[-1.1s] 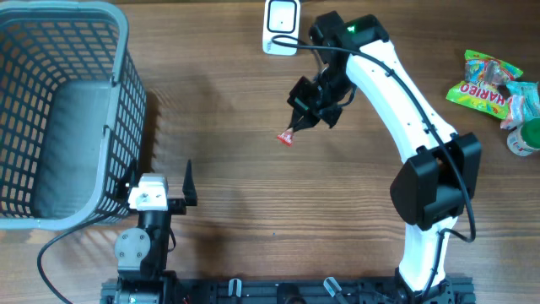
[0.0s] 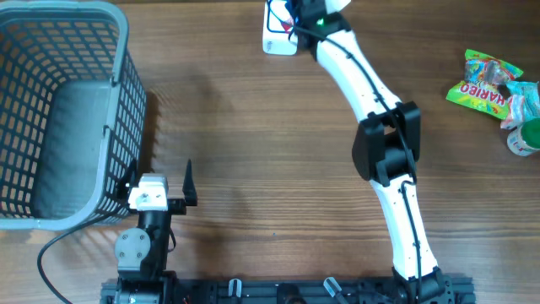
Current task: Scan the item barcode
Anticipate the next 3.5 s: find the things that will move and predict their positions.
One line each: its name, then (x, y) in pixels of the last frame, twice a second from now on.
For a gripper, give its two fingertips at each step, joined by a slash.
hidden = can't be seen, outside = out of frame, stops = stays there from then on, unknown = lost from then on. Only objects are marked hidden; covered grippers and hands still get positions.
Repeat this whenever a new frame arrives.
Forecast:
red candy stick packet: (287, 25) (405, 63) (434, 109) stops
robot's right gripper: (308, 7)/(308, 7) (467, 75)/(467, 75) (513, 24)/outside outside (437, 148)/(487, 142) (403, 149)/(447, 153) (396, 153)/(442, 155) (396, 153)/(442, 155)

